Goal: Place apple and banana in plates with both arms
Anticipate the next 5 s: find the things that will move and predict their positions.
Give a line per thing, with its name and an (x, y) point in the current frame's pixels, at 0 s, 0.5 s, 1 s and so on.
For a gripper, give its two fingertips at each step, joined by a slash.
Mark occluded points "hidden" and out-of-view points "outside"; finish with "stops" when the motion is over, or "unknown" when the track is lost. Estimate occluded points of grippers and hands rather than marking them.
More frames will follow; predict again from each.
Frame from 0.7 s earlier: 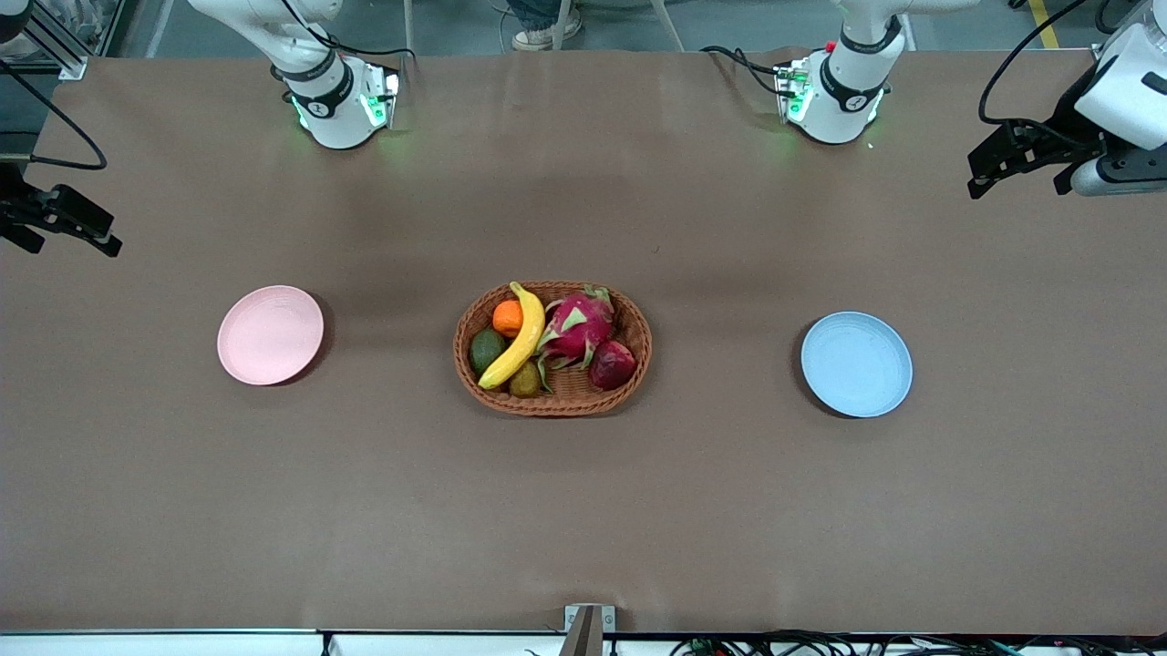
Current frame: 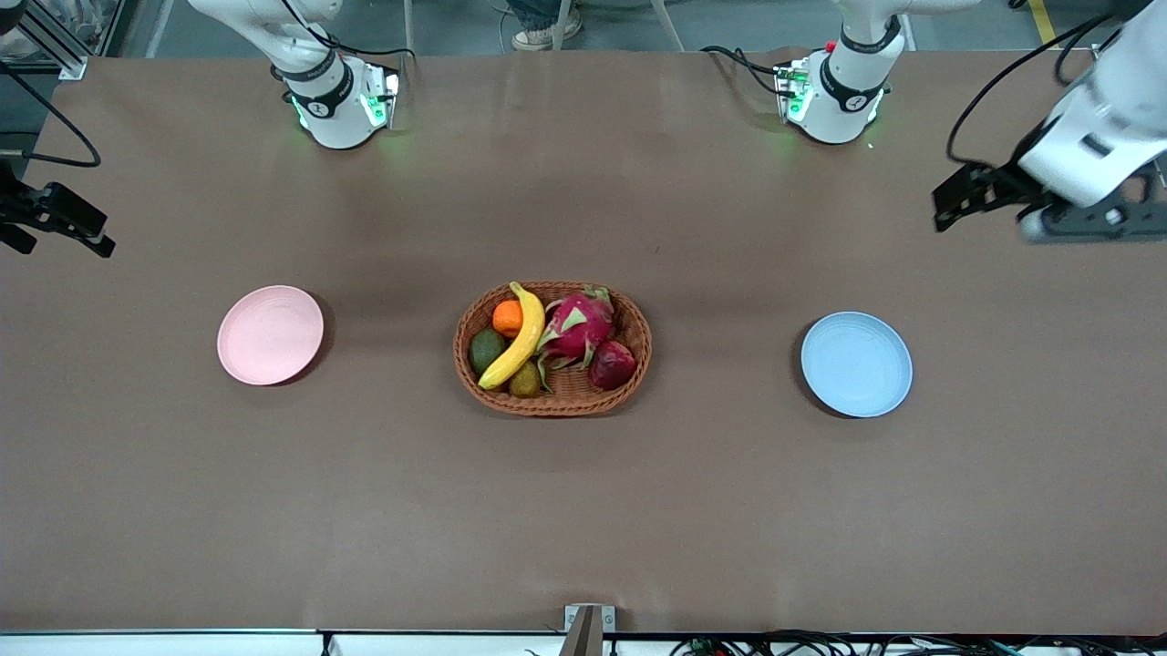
dark red apple: (613, 364) (613, 364) (613, 364) (613, 364) (613, 364) (613, 364) (617, 366) (638, 372) (701, 374) hidden hidden
robot's left gripper: (943, 225)/(1019, 223) (772, 319)/(834, 308) (659, 358)/(706, 336) (611, 371)/(648, 341) (595, 373)/(626, 340) (594, 375)/(625, 343) (595, 377)/(619, 351) (597, 384)/(622, 357) (685, 380)/(715, 353) (812, 377)/(849, 355) (835, 364)/(873, 347)
robot's right gripper: (37, 249)/(110, 252) (102, 278)/(170, 276) (198, 298)/(258, 301) (330, 328)/(382, 340) (423, 335)/(461, 362) (483, 344)/(514, 371) (494, 349)/(517, 369) (497, 349)/(519, 368) (501, 348)/(522, 367) (505, 350)/(521, 365) (511, 353)/(526, 366)

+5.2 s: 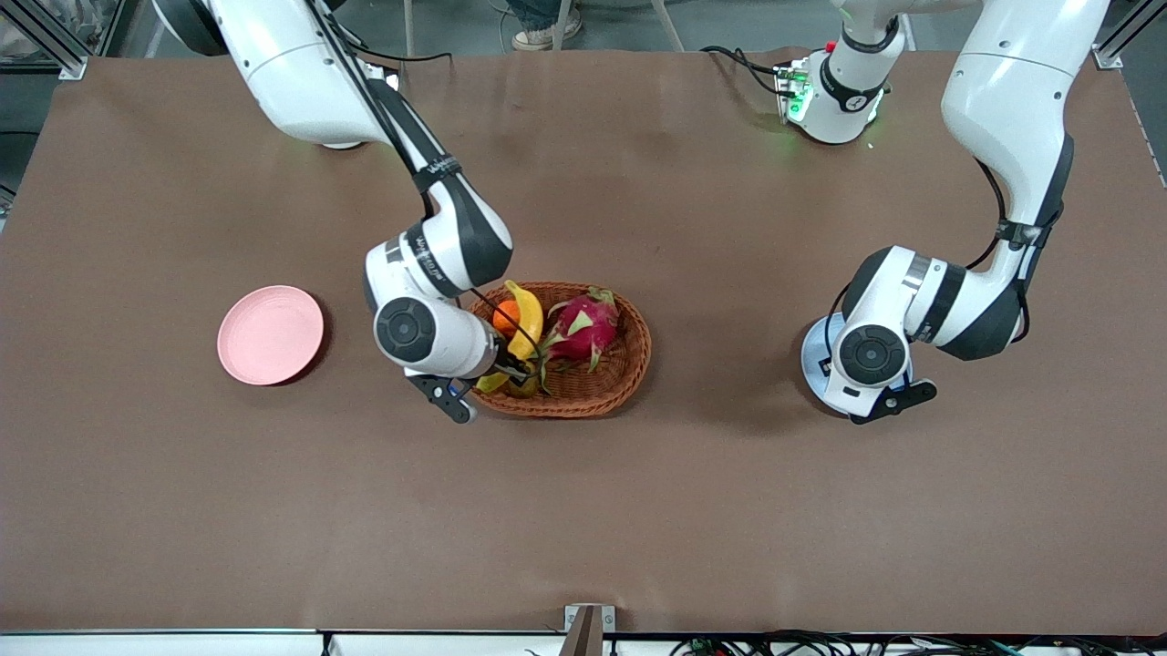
yellow banana: (516, 339) (392, 343) (282, 361) (269, 334) stops
robot's left gripper: (845, 361)/(883, 344) (855, 355)/(893, 341) (853, 354)/(891, 341) (841, 358)/(891, 341) (831, 373)/(883, 355) (824, 374)/(880, 348) (882, 330)/(951, 310) (954, 243)/(1034, 240) (953, 208)/(1034, 207) (951, 193)/(1031, 194) (953, 193)/(1034, 195)
robot's right gripper: (505, 352)/(520, 365) (381, 361)/(401, 368) (275, 374)/(296, 376) (259, 343)/(279, 343) (264, 337)/(283, 337) (268, 337)/(287, 337) (256, 341)/(288, 341) (152, 347)/(208, 350) (50, 350)/(119, 353) (3, 304)/(79, 308) (23, 287)/(95, 291)

